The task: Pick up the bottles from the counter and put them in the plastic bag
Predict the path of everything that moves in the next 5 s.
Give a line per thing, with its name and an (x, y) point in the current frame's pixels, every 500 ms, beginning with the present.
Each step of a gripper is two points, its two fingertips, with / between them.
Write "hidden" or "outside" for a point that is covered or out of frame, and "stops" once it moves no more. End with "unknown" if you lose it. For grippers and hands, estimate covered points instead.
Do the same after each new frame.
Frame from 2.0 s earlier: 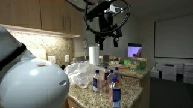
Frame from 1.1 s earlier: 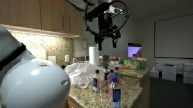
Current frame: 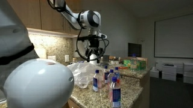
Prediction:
clear water bottle with blue cap: (97, 81) (97, 81) (97, 81) (97, 81) (97, 81) (97, 80) (97, 77) (94, 74) (88, 75) (82, 74) (77, 75)
white plastic bag: (83, 74) (83, 74) (83, 74) (83, 74) (83, 74) (83, 74) (83, 74) (83, 74) (83, 73) (83, 72) (81, 71)
gripper: (98, 63)/(89, 62) (97, 67)/(90, 65) (98, 67)/(91, 66) (100, 73)/(94, 71) (99, 75)/(94, 73) (99, 74)/(96, 73) (99, 72)/(97, 71) (97, 68)/(95, 67) (93, 70)/(92, 68) (91, 65)/(91, 63) (82, 70)/(82, 67)

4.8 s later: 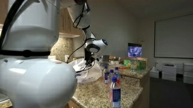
clear water bottle with blue cap: (78, 74) (76, 76) (78, 76) (81, 76) (84, 76) stops
white plastic bag: (82, 71) (78, 71) (79, 71) (79, 71) (80, 71) (83, 74) stops
gripper: (86, 67)/(86, 65) (80, 72)/(80, 70) (80, 73)/(81, 69) (81, 73)/(82, 67) (88, 70)/(86, 64) (96, 63)/(91, 58) (104, 63)/(96, 61) (108, 67)/(101, 66) (109, 70)/(104, 69) (109, 69)/(106, 69) (108, 69)/(106, 69)

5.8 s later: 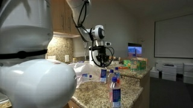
clear water bottle with blue cap: (103, 74) (93, 73) (85, 74) (78, 75) (72, 77) hidden hidden hidden hidden hidden hidden
white plastic bag: (84, 74) (84, 74) (83, 73) (81, 72) (78, 73) (78, 73) (79, 73) (80, 73) (81, 73) (82, 75) (82, 75)
gripper: (105, 66)/(102, 66) (96, 67)/(94, 65) (89, 69)/(88, 67) (83, 72)/(83, 69) (76, 79)/(76, 76) (76, 84)/(76, 80) (78, 85)/(77, 77) (81, 83)/(79, 76) (88, 68)/(83, 62) (98, 59)/(90, 56) (110, 62)/(102, 61)

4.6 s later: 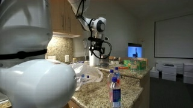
clear water bottle with blue cap: (112, 81) (112, 81) (112, 81) (112, 81) (111, 81) (107, 79) (100, 75) (90, 75) (78, 78) (72, 78) (69, 79)
white plastic bag: (82, 75) (82, 75) (82, 75) (82, 75) (82, 75) (82, 75) (82, 75) (82, 75) (81, 74) (79, 74) (78, 74)
gripper: (100, 58)/(92, 56) (112, 64)/(103, 63) (118, 71)/(109, 69) (116, 73)/(108, 71) (114, 73)/(110, 72) (113, 73)/(110, 72) (109, 66)/(106, 65) (95, 68)/(93, 66) (85, 74)/(84, 71) (79, 77)/(79, 74) (77, 81)/(77, 78)

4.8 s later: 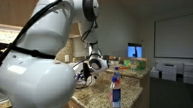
clear water bottle with blue cap: (69, 79) hidden (71, 80) (74, 80) stops
gripper: (78, 79)/(78, 76) (77, 84)/(77, 80) (86, 76)/(84, 70) (96, 61)/(92, 56) (105, 59)/(99, 56) (116, 51)/(108, 51) (117, 49)/(109, 50) (117, 51)/(109, 51) (119, 63)/(112, 62) (120, 69)/(113, 67) (118, 71)/(114, 69)

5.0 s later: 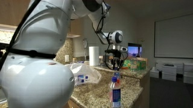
clear water bottle with blue cap: (117, 77) (117, 77) (118, 77) (119, 78) (119, 78) (118, 78) (113, 76) (103, 73) (90, 69) (87, 72) (92, 73)
gripper: (118, 71)/(114, 69) (116, 71)/(116, 70) (117, 71)/(115, 70) (119, 70)/(114, 69) (120, 70)/(115, 69) (120, 71)/(118, 70) (118, 69)/(116, 68) (110, 68)/(108, 67) (97, 65)/(96, 63) (93, 68)/(92, 66) (98, 69)/(97, 67)

